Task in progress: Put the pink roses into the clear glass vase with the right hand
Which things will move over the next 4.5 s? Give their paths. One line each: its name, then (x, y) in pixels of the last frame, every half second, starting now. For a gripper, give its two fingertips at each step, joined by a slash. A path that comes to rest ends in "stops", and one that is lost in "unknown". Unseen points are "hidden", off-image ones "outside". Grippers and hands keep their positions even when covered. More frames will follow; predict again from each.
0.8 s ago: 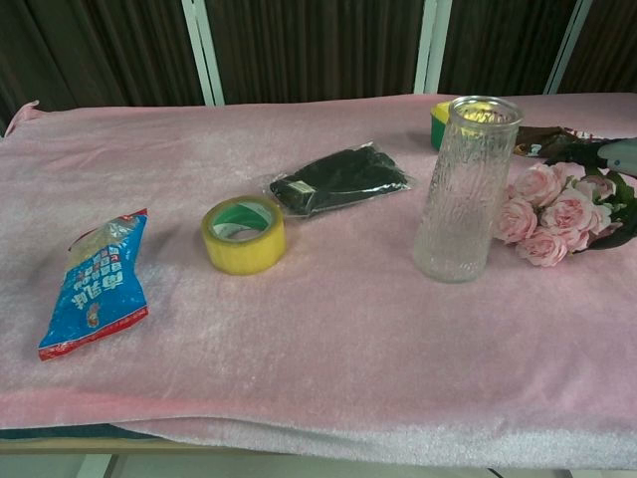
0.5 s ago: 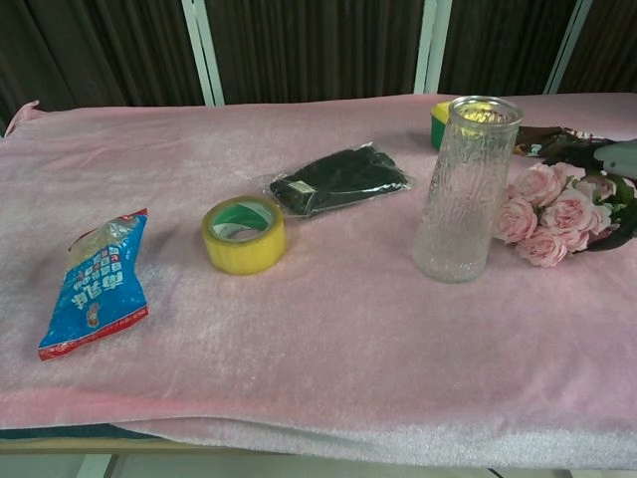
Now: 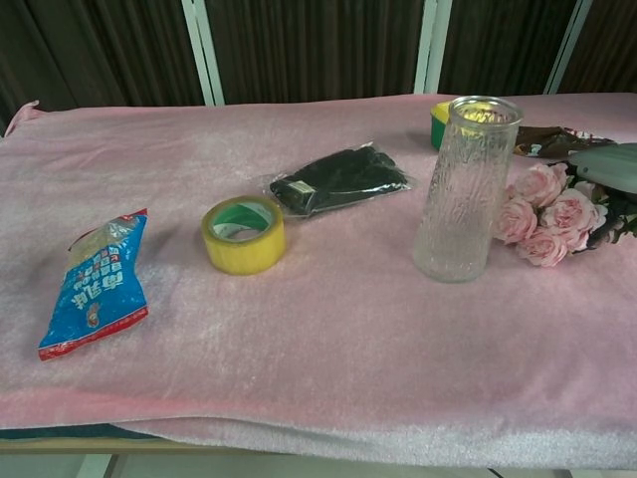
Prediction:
bouquet of pink roses: (573, 212) (586, 147) (610, 41) (535, 28) (504, 38) (503, 41) (518, 45) (502, 54) (494, 58) (494, 58)
right gripper: (586, 244)/(563, 174) (564, 210)/(576, 142) outside outside outside outside outside (498, 46)/(521, 43) outside outside

